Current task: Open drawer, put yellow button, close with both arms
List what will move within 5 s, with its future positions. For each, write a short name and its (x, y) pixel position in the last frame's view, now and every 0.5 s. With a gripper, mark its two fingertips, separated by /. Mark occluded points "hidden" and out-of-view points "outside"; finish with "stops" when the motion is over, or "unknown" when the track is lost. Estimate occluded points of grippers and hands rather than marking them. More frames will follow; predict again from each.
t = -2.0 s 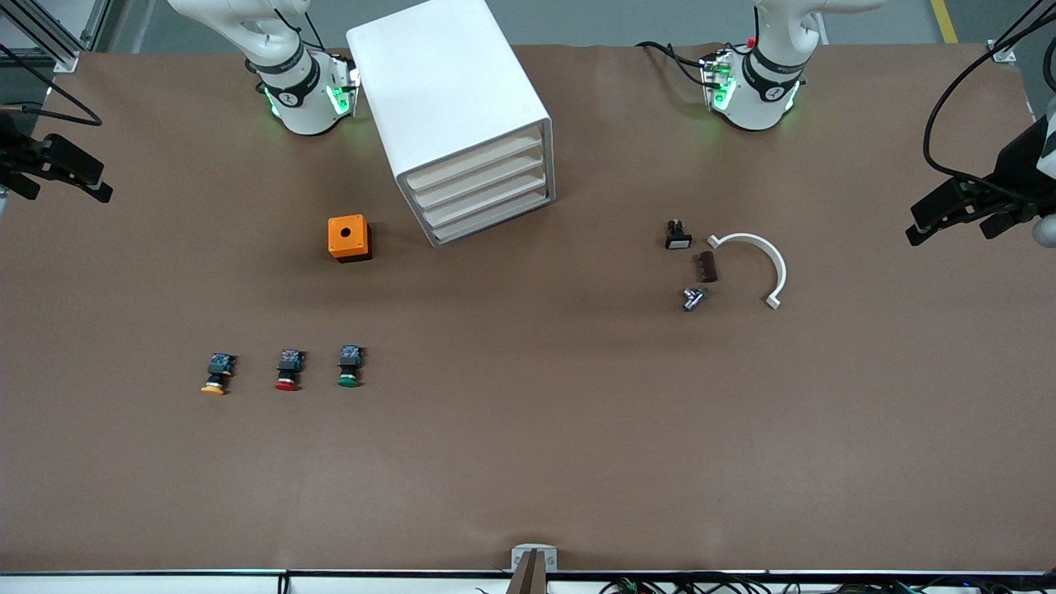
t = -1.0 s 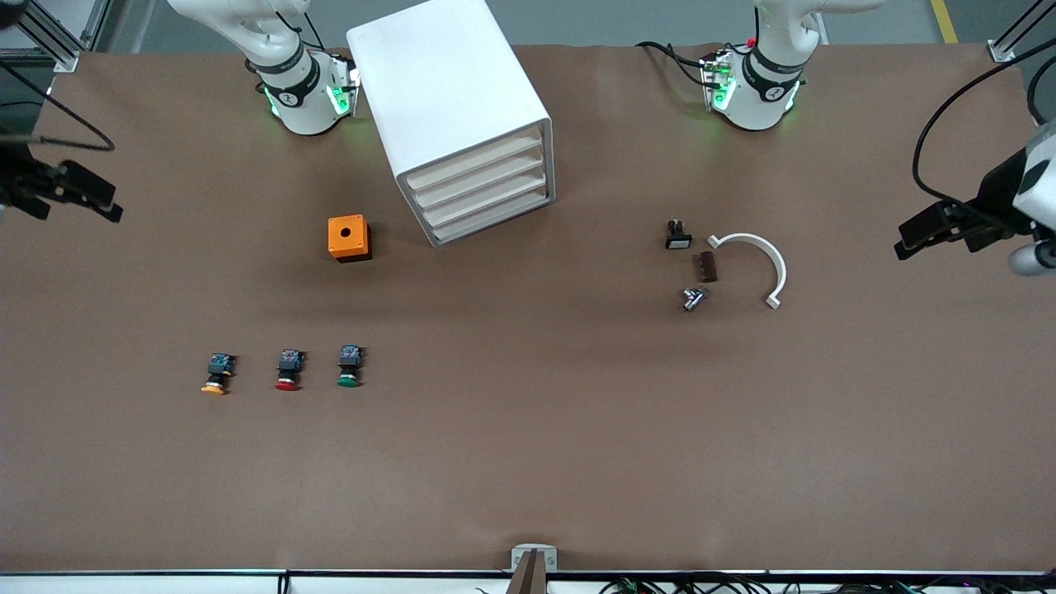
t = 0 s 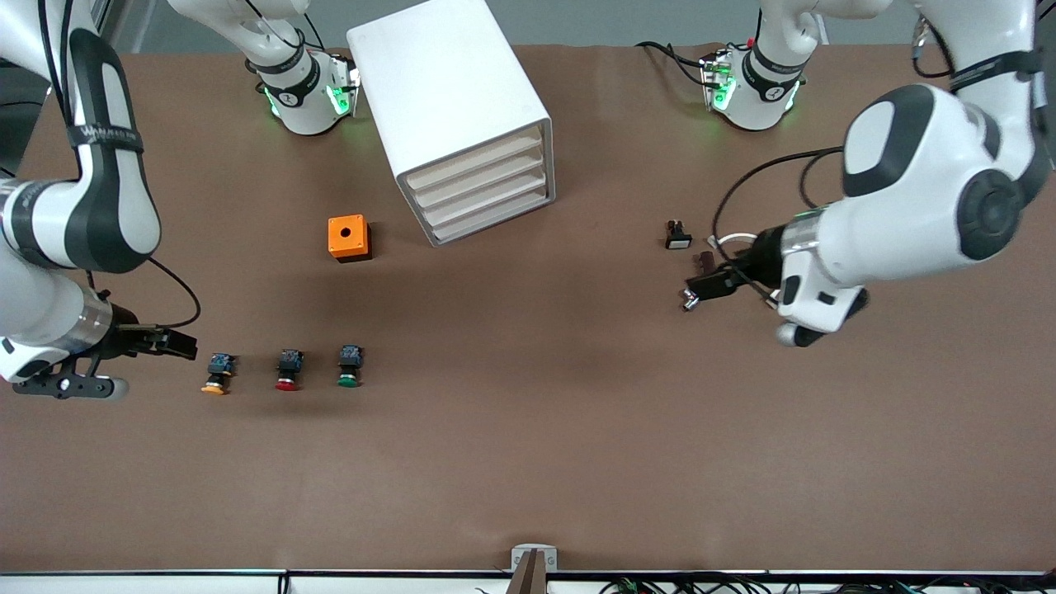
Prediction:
yellow push button: (218, 375) (218, 375) (218, 375) (218, 375) (218, 375) (215, 360) (210, 338) (247, 309) (325, 273) (398, 241) (471, 210)
white cabinet drawer: (450, 101) (450, 101) (450, 101) (450, 101) (450, 101) (450, 101) (450, 101) (455, 112) (466, 135) (476, 157) (487, 180)
robot's left gripper: (692, 286)/(736, 260) (581, 259)/(610, 211) (541, 213)/(554, 169) (533, 195)/(536, 169) (527, 190)/(527, 172) (511, 166)/(511, 150) (499, 141)/(497, 131) (499, 143)/(498, 140) (513, 166)/(512, 164) (531, 213)/(530, 209) (535, 234)/(535, 215)
robot's right gripper: (135, 350)/(189, 353) (176, 358)/(221, 363) (193, 354)/(235, 360) (199, 360)/(240, 366) (210, 363)/(233, 366) (215, 360)/(232, 363) (205, 333)/(224, 339) (241, 285)/(259, 296) (340, 250)/(356, 265) (427, 215)/(441, 231) (481, 196)/(492, 213)

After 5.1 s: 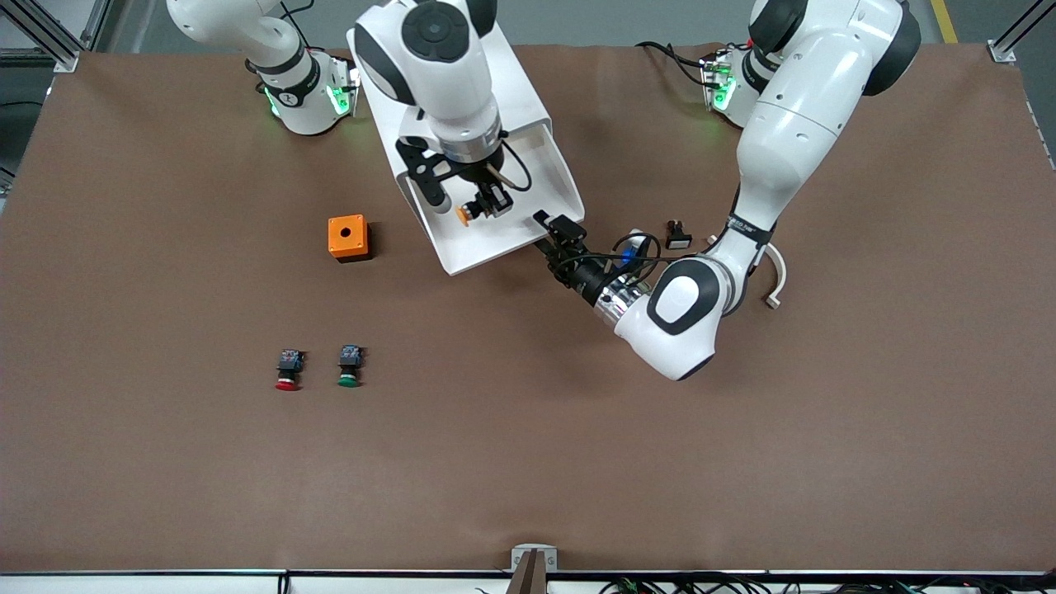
yellow push button: (480, 206) (517, 201) (521, 203) (521, 203) (521, 203) hidden hidden hidden hidden hidden hidden
white cabinet drawer: (488, 183) (488, 183) (488, 183) (488, 183) (488, 183) (488, 183) (488, 183) (483, 172) (471, 146) (462, 127) (455, 111)
robot's left gripper: (535, 237)/(535, 214) (534, 262)/(551, 218) (580, 299)/(610, 257) (600, 326)/(636, 290) (574, 333)/(617, 305) (533, 299)/(579, 277) (503, 272)/(550, 254) (492, 253)/(537, 236) (477, 232)/(522, 215) (466, 210)/(509, 192) (460, 194)/(501, 175)
robot's right gripper: (487, 195)/(498, 212) (522, 191)/(532, 208) (514, 182)/(537, 218) (422, 202)/(464, 237) (276, 233)/(330, 256) (126, 258)/(186, 264) (78, 259)/(140, 262) (78, 259)/(141, 262) (79, 260)/(142, 262) (58, 246)/(122, 250) (33, 234)/(99, 239)

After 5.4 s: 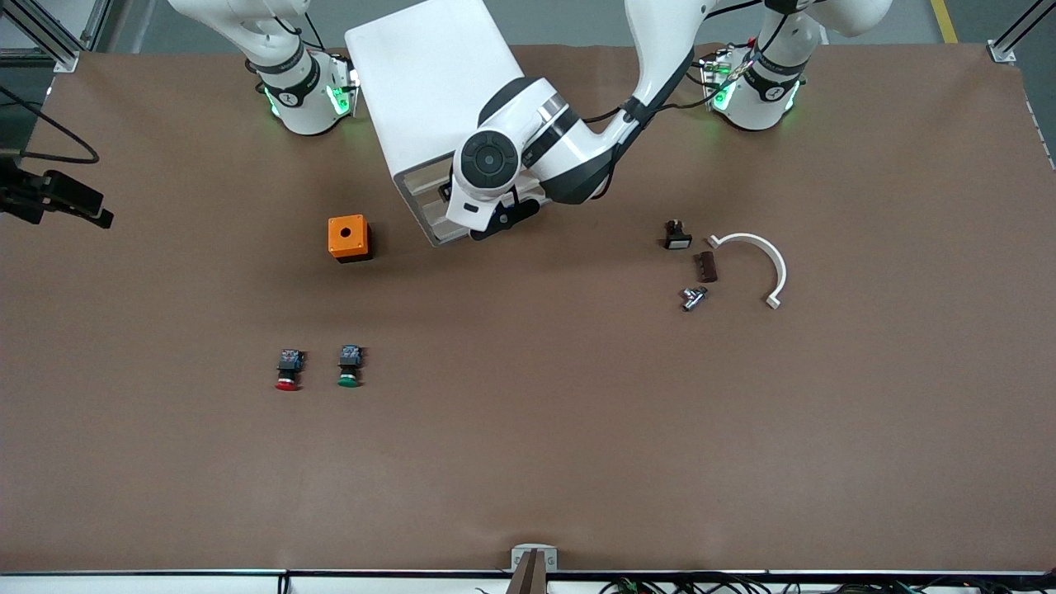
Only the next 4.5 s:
robot's left gripper: (456, 189)/(497, 169) (456, 187)/(497, 166) (463, 200)/(503, 178) (521, 262)/(564, 234) (649, 298)/(697, 272) (751, 283)/(807, 264) (852, 262)/(910, 248) (878, 239)/(937, 227) (895, 226)/(956, 213) (907, 222)/(971, 209)

